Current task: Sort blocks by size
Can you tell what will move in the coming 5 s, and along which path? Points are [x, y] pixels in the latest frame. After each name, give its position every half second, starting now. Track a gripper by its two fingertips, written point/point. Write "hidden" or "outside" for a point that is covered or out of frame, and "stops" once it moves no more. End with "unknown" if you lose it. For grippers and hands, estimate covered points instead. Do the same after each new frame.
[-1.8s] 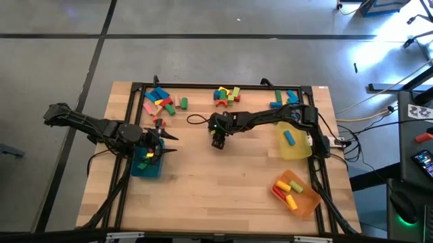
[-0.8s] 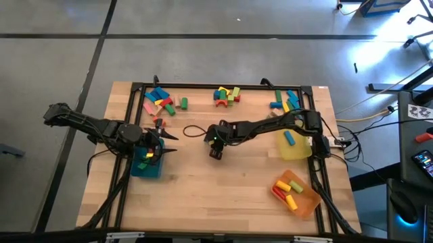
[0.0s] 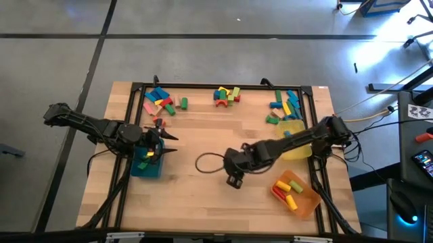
robot's right gripper: [233, 172]/[235, 166] [263, 182]/[268, 177] [289, 190]/[295, 186] [287, 191]/[293, 188] [286, 192]/[291, 189] [285, 192]/[291, 190] [285, 195]/[295, 191] [273, 171]/[283, 167] [263, 140]/[274, 137] [253, 123]/[264, 120] [223, 120]/[236, 112]

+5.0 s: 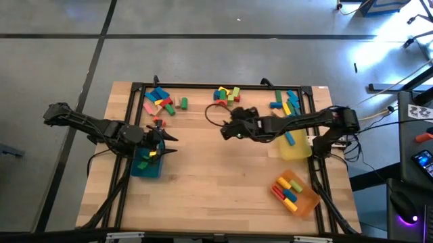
green cylinder block: [184, 103] [184, 103] [184, 103] [184, 103] hidden hidden hidden hidden hidden hidden [188, 122]
robot's left gripper: [178, 141]/[178, 150] [182, 126]/[184, 134] [183, 108]/[188, 115] [181, 97]/[187, 103] [184, 100]/[189, 104] [182, 102]/[188, 107] [184, 108]/[189, 113] [185, 109]/[188, 112] [186, 111]/[189, 115] [184, 117]/[186, 121] [182, 123]/[184, 127]
robot's right gripper: [223, 120]/[236, 112] [205, 107]/[215, 95] [197, 111]/[206, 97] [197, 115]/[206, 99] [209, 112]/[217, 98] [209, 112]/[217, 99] [208, 113]/[217, 100] [205, 118]/[212, 104] [205, 118]/[212, 104] [207, 120]/[214, 105] [207, 122]/[211, 107]

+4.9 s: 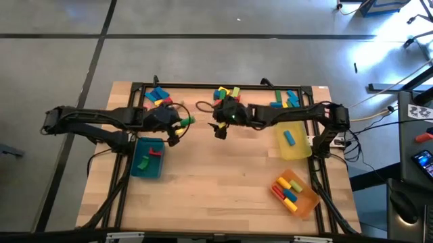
green cylinder block: [187, 122] [189, 124] [190, 127] [193, 129] [198, 132] [204, 134] [211, 136] [225, 145] [241, 156] hidden [289, 179]
robot's left gripper: [183, 121]/[185, 126] [181, 122]/[183, 127] [186, 126]/[187, 131] [194, 131]/[195, 137] [197, 130]/[197, 137] [197, 128]/[197, 136] [183, 131]/[183, 142] [177, 133]/[178, 143] stops
robot's right gripper: [208, 123]/[213, 108] [201, 124]/[202, 109] [196, 135]/[196, 118] [194, 137]/[194, 119] [195, 138]/[194, 126] [195, 135]/[194, 128] [199, 137]/[198, 129] [222, 149]/[222, 142] [251, 165]/[254, 160] [280, 177]/[285, 173] [285, 181]/[290, 176]

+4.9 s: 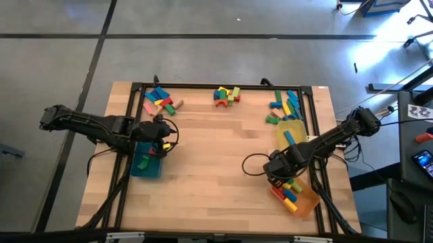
robot's left gripper: [177, 133]/[178, 143] [177, 133]/[178, 143] [177, 133]/[178, 143] [177, 133]/[178, 143] [177, 133]/[178, 143] [177, 133]/[179, 143] [182, 121]/[185, 131] [179, 103]/[184, 110] [176, 99]/[182, 106] [176, 100]/[182, 106] [174, 103]/[180, 109]
robot's right gripper: [284, 179]/[289, 175] [287, 181]/[292, 177] [289, 179]/[294, 175] [287, 178]/[294, 173] [286, 179]/[295, 173] [245, 141]/[252, 134] [224, 125]/[230, 116] [213, 110]/[220, 101] [212, 111]/[218, 102] stops

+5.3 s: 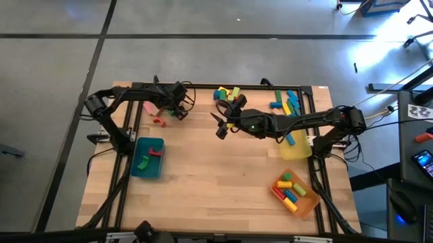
plain wooden cylinder block: hidden hidden hidden hidden [186, 105] [190, 111] [198, 126] [206, 138] [206, 144] stops
robot's left gripper: [174, 104]/[179, 110] [176, 106]/[179, 109] [179, 106]/[181, 110] [182, 108]/[185, 112] [183, 104]/[185, 109] [190, 106]/[192, 111] [202, 126]/[202, 131] [206, 137]/[205, 143] [207, 141]/[206, 147] [207, 145]/[206, 151] [208, 144]/[206, 151]
robot's right gripper: [211, 112]/[217, 103] [211, 112]/[217, 103] [211, 113]/[217, 103] [211, 114]/[218, 104] [214, 111]/[223, 98] [220, 104]/[226, 90] [215, 135]/[219, 119] [211, 154]/[214, 137] [206, 150]/[210, 134] [200, 153]/[202, 138] [200, 149]/[201, 142]

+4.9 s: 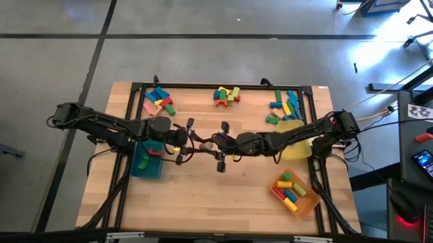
plain wooden cylinder block: [206, 146] [206, 146] [212, 148] [230, 146] hidden hidden hidden [286, 191] stops
robot's left gripper: [208, 144]/[206, 151] [208, 142]/[206, 151] [198, 133]/[196, 145] [194, 129]/[193, 140] [193, 129]/[192, 141] [193, 130]/[192, 141] [193, 130]/[192, 141] [193, 130]/[192, 141] [187, 117]/[191, 126] [178, 107]/[184, 114] [167, 108]/[175, 112]
robot's right gripper: [200, 149]/[201, 142] [200, 148]/[201, 141] [206, 151]/[207, 144] [229, 151]/[231, 145] [251, 171]/[254, 167] [277, 182]/[282, 178] [279, 184]/[282, 182] [243, 157]/[245, 153] [234, 141]/[239, 135] [224, 111]/[232, 100] [216, 104]/[225, 93]

